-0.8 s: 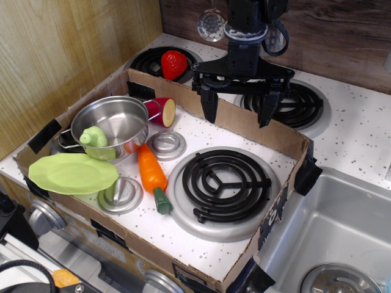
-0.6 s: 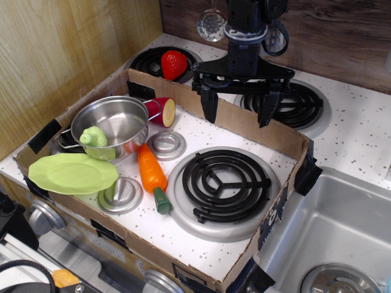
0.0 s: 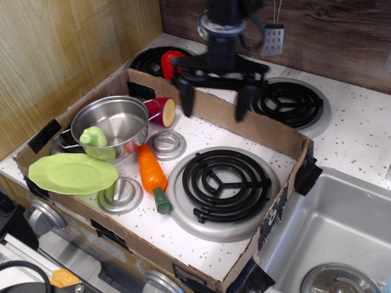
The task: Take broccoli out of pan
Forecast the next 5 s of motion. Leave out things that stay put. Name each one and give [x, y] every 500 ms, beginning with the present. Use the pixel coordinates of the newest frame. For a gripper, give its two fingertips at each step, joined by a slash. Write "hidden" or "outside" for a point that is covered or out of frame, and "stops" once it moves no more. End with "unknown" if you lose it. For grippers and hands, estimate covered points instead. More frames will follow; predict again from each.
light green toy broccoli: [94, 138] [94, 138] [94, 138] [94, 138] [94, 138] [92, 138] [90, 139] [90, 141] [100, 137] [109, 112] [115, 73]
black robot gripper: [188, 116]/[239, 121] [116, 103]/[165, 112] [89, 114]/[130, 131] [73, 121]/[106, 142] [73, 122]/[104, 141] [76, 127]/[108, 145] [79, 133]/[110, 148] [81, 137]/[108, 148] [92, 131]/[116, 143] [101, 106]/[127, 121] [108, 71]/[138, 89]

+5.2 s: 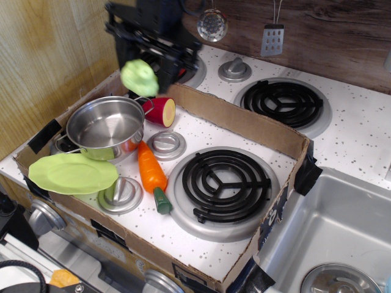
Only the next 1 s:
light green toy broccoli: [139, 78] [182, 98] [206, 127]
black robot gripper: [128, 79]/[163, 93] [170, 98]/[202, 109] [204, 112]/[232, 122]

